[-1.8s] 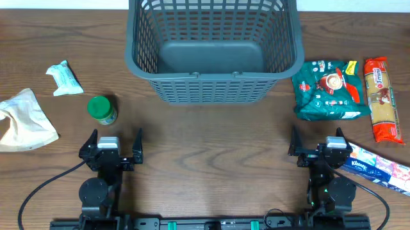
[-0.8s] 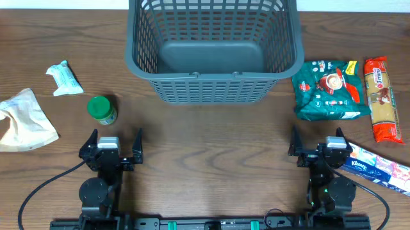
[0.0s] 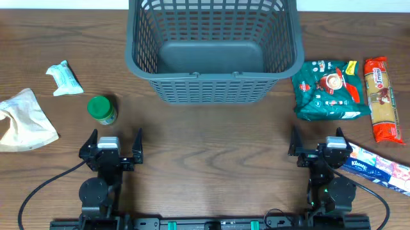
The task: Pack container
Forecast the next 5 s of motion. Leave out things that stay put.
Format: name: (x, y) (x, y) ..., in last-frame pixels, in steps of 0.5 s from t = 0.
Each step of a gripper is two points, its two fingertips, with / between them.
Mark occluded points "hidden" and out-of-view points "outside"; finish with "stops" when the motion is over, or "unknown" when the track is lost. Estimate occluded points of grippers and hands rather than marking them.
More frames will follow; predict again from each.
robot's right gripper: (298, 127)/(334, 129) (298, 127)/(334, 129) (298, 127)/(334, 129) (298, 127)/(334, 129) (298, 127)/(334, 129) (298, 127)/(334, 129) (299, 126)/(333, 129) (304, 124)/(338, 129) (320, 87)/(359, 92) (347, 63)/(392, 70) (354, 75)/(394, 82)

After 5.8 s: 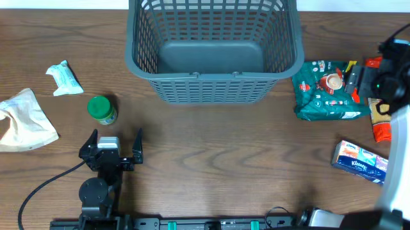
robot's right gripper: (349, 77)/(388, 81) (326, 85)/(356, 85) (336, 71)/(368, 70) (333, 72)/(365, 70) (315, 85)/(345, 81) (321, 86)/(351, 84) (314, 91)/(343, 90) (312, 92)/(340, 93) (314, 92)/(337, 93) (327, 91)/(327, 91) (327, 91)/(328, 91)

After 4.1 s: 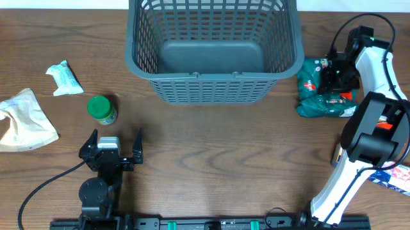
green coffee bag: (329, 88) (329, 87) (329, 86) (343, 77) (355, 63) (362, 46) (297, 25) (254, 33) (249, 40) (248, 44) (245, 51)
robot's right gripper: (323, 92)/(330, 92) (327, 91)/(327, 91) (328, 91)/(328, 91) (339, 86)/(339, 86) (368, 66)/(369, 66) (373, 55)/(374, 55) (292, 19)/(292, 19) (260, 34)/(260, 34) (255, 37)/(255, 37) (253, 49)/(254, 49) (244, 46)/(265, 42)

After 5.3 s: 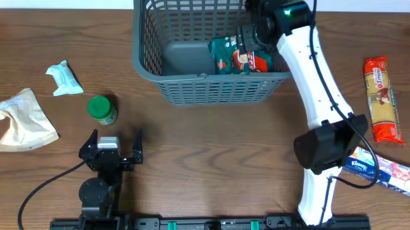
robot's right gripper: (243, 43)/(268, 37) (310, 28)/(349, 29) (378, 43)/outside (370, 77)/(398, 86) (377, 101)/(405, 112) (389, 106)/outside (381, 94)/outside (374, 102)/(406, 107) (368, 106)/(397, 110) (369, 104)/(398, 108) (366, 107)/(395, 111)

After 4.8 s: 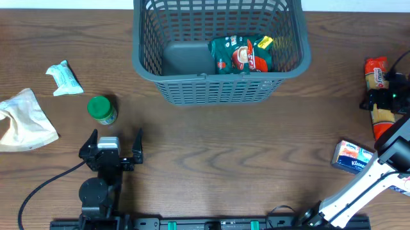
orange spaghetti packet: (381, 100) (379, 99) (380, 96) (382, 93) (393, 70) (367, 38) (315, 13) (255, 25) (218, 37) (217, 48) (217, 59)
robot's right gripper: (366, 107)/(395, 111) (375, 109)/(385, 111) (382, 106)/(383, 106) (383, 104)/(383, 104) (393, 77)/(394, 77) (375, 35)/(376, 35) (305, 11)/(305, 10) (235, 33)/(235, 33) (234, 47)/(234, 46) (229, 61)/(230, 61) (228, 63)/(228, 63)

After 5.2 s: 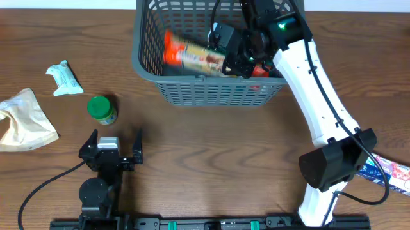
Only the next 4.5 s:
orange spaghetti packet: (217, 64) (211, 83) stops
robot's right gripper: (224, 69)/(229, 58) (223, 65)/(236, 46) (271, 6)/outside (374, 31)/(405, 61) (395, 52)/outside (409, 113)/outside (399, 156)/(398, 189) (398, 152)/(395, 184) (393, 165)/(384, 194) (388, 156)/(383, 182)

